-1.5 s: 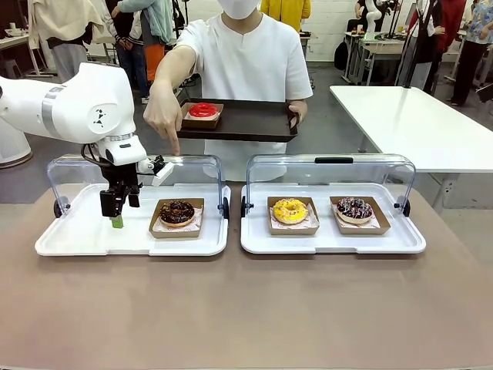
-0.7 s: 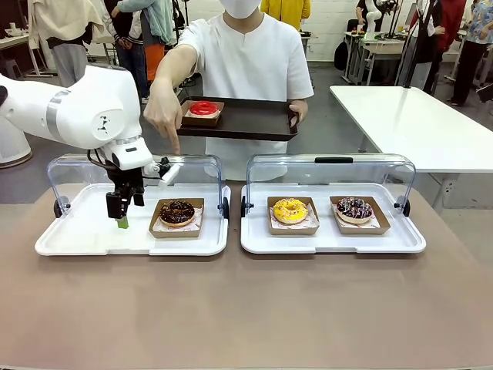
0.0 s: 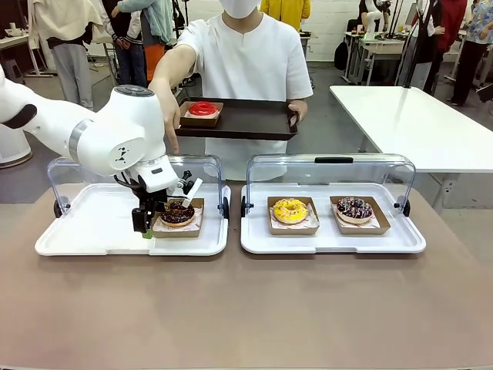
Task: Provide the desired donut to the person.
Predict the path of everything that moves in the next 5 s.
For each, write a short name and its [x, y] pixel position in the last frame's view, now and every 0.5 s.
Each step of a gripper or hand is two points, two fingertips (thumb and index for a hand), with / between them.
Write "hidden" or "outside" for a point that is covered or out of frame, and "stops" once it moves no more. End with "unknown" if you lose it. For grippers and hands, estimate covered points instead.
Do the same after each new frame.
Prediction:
chocolate donut in paper box: [177, 217] [177, 217] [177, 217] [177, 217] [177, 217] [178, 218] [178, 219] [176, 220] [171, 220] [167, 191] [164, 155]
hand on the left: [176, 128]/[176, 153] [177, 129]/[177, 154] [178, 130]/[179, 154] [180, 129]/[180, 154] [182, 128]/[182, 154] [182, 128]/[182, 153] [181, 128]/[181, 153] [178, 119]/[176, 143] [170, 98]/[162, 118] [173, 97]/[165, 113] [180, 101]/[171, 113]
robot's left gripper: [148, 237]/[161, 213] [152, 242]/[163, 219] [155, 239]/[163, 220] [154, 236]/[161, 219] [153, 241]/[159, 227] [151, 244]/[157, 230] [154, 243]/[157, 236] [155, 235]/[155, 235] [142, 232]/[143, 231] [129, 200]/[129, 200] [130, 159]/[130, 159]

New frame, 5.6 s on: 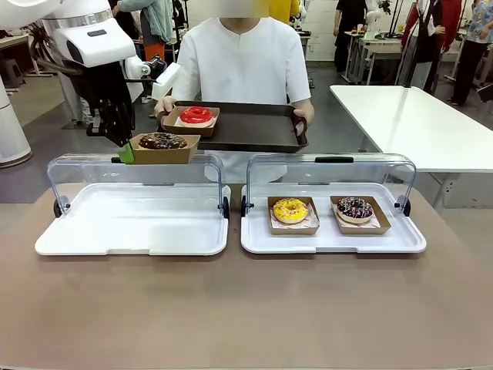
chocolate donut in paper box: [163, 147] [163, 147] [174, 133] [186, 118] [216, 105] [238, 106] [240, 118] [240, 125] stops
red donut in paper box: [192, 121] [186, 129] [184, 131] [181, 132] [181, 132] [180, 132] [180, 131] [180, 130] [180, 129] stops
black serving tray: [233, 127] [226, 136] [225, 137] [224, 137] [223, 137] [221, 137] [221, 136] [222, 136] [222, 135] stops
hand on the left: [169, 107]/[161, 119] [161, 116]/[153, 127] [161, 116]/[152, 128] [160, 116]/[151, 128] [158, 118]/[149, 128] [157, 119]/[147, 129] [157, 118]/[147, 128] [157, 118]/[148, 128] stops
hand on the right: [295, 112]/[298, 132] [294, 118]/[297, 142] [295, 118]/[297, 142] [295, 118]/[297, 142] [293, 118]/[295, 142] [292, 117]/[294, 141] [292, 117]/[295, 140] [293, 117]/[295, 140] [293, 115]/[295, 138] stops
robot's left gripper: [129, 161]/[130, 160] [129, 160]/[130, 160] [129, 160]/[130, 160] [147, 144]/[148, 143] [205, 116]/[205, 116] [221, 112]/[221, 112] [219, 131]/[219, 131] [217, 141]/[221, 129] [218, 138]/[225, 122] [218, 137]/[225, 119] [213, 133]/[223, 115]

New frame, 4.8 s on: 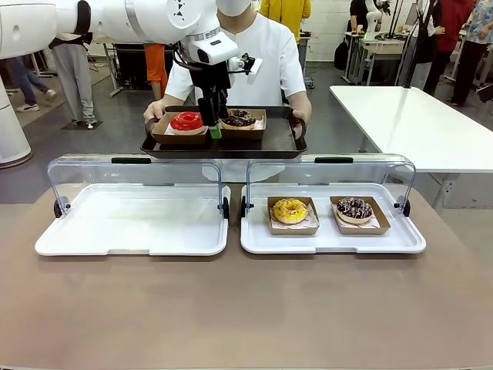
chocolate donut in paper box: [242, 123] [241, 121] [241, 120] [243, 118] [255, 112] [292, 106] [338, 102] [364, 109] [385, 119] [395, 126] [399, 129]
red donut in paper box: [182, 127] [182, 126] [183, 124] [187, 122] [205, 114] [249, 109] [315, 111] [362, 120] [403, 130] [418, 138] [420, 143]
black serving tray: [224, 133] [224, 131] [224, 130] [227, 127] [243, 119] [286, 114] [338, 110] [370, 116] [398, 124] [405, 131] [407, 136]
hand on the left: [159, 115]/[149, 125] [159, 114]/[150, 124] [160, 113]/[150, 123] [164, 111]/[154, 121] [181, 106]/[174, 117] [223, 104]/[221, 116] [288, 109]/[295, 119] [346, 123]/[347, 132] [401, 139]/[393, 147] [418, 146]/[415, 155] [421, 150]/[417, 159]
hand on the right: [294, 113]/[296, 136] [293, 112]/[295, 134] [293, 111]/[295, 133] [293, 109]/[296, 130] [301, 102]/[305, 122] [326, 92]/[333, 109] [344, 88]/[354, 96] [355, 94]/[365, 100] [365, 103]/[373, 108] [373, 109]/[380, 114] [375, 113]/[384, 118]
robot's left gripper: [218, 137]/[226, 119] [185, 122]/[200, 104] [110, 132]/[130, 111] [85, 139]/[104, 117] [84, 140]/[104, 118] [84, 140]/[104, 118] [65, 133]/[84, 112] outside/[13, 105] outside/[12, 118] outside/[6, 117] outside/[11, 126]

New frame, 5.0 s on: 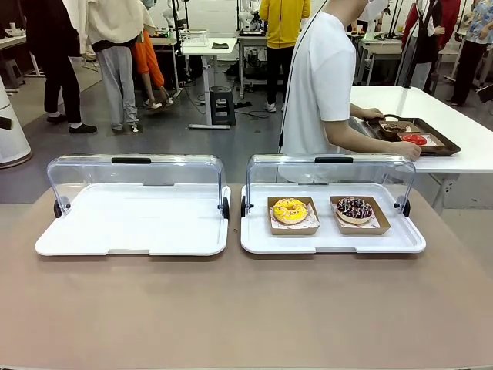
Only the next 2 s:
robot's left gripper: outside/[11, 126] outside/[16, 142] stops

